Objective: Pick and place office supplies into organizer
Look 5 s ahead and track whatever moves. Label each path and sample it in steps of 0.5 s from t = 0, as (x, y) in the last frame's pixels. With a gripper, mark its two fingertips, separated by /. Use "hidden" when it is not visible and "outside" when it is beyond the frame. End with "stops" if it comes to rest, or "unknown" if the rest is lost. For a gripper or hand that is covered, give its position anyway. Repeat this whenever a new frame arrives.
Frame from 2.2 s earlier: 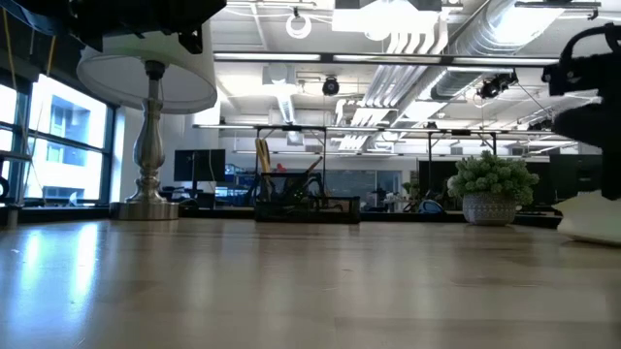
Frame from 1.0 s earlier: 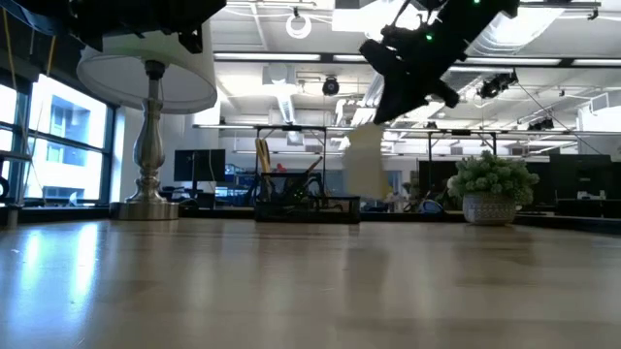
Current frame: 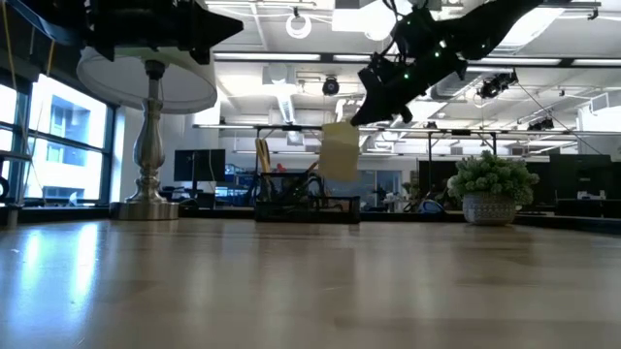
yellow sticky note pad: (339, 151) (335, 169) (332, 186) (330, 198) stops
robot's left gripper: (243, 26)/(243, 26) (244, 27)/(244, 27) (244, 29)/(244, 29) (244, 32)/(244, 32) (244, 32)/(244, 32) (244, 33)/(244, 33) (244, 34)/(244, 34) (244, 37)/(244, 37) (244, 37)/(244, 37) (241, 27)/(241, 26) (210, 22)/(210, 22)
robot's right gripper: (351, 123)/(351, 123) (346, 149)/(346, 149) (339, 167)/(339, 167) (343, 181)/(343, 181) (339, 192)/(339, 192) (336, 185)/(336, 185) (334, 189)/(339, 190) (326, 190)/(333, 192) (329, 193)/(334, 192) (327, 135)/(328, 136) (378, 111)/(378, 111)

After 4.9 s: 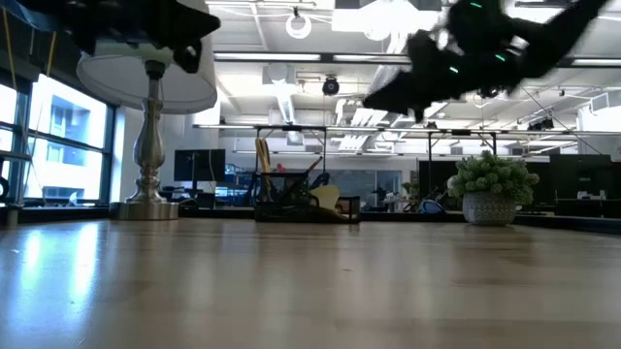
robot's left gripper: (222, 22)/(222, 22) (160, 10)/(160, 10) (164, 73)/(164, 73) (154, 63)/(154, 63) (150, 63)/(150, 63) (147, 65)/(147, 65) (143, 61)/(143, 61) stops
robot's right gripper: (355, 105)/(355, 105) (423, 113)/(423, 113) (433, 119)/(433, 119) (439, 107)/(439, 107) (461, 108)/(461, 108) (471, 113)/(471, 113) stops

